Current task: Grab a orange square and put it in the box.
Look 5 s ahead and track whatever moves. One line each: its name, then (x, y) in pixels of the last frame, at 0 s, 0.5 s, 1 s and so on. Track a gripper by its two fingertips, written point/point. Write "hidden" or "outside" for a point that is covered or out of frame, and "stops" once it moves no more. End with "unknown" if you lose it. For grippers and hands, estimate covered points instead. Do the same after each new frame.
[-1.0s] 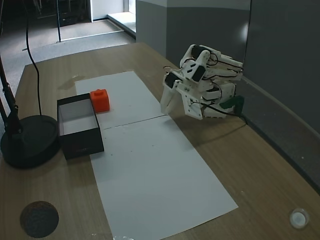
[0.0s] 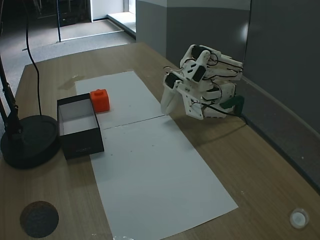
orange cube: (100, 101) (100, 101) (100, 101) (100, 101) (98, 95) (83, 62) (80, 98) (78, 124) (81, 125) stops
white robot gripper: (162, 112)/(166, 114) (132, 68)/(147, 88) (111, 74)/(129, 89) (91, 91)/(111, 97) (88, 91)/(105, 95) (74, 57)/(94, 63) (69, 93)/(90, 97) (71, 95)/(94, 100) (107, 58)/(117, 61) (125, 76)/(132, 79) (143, 95)/(147, 97)

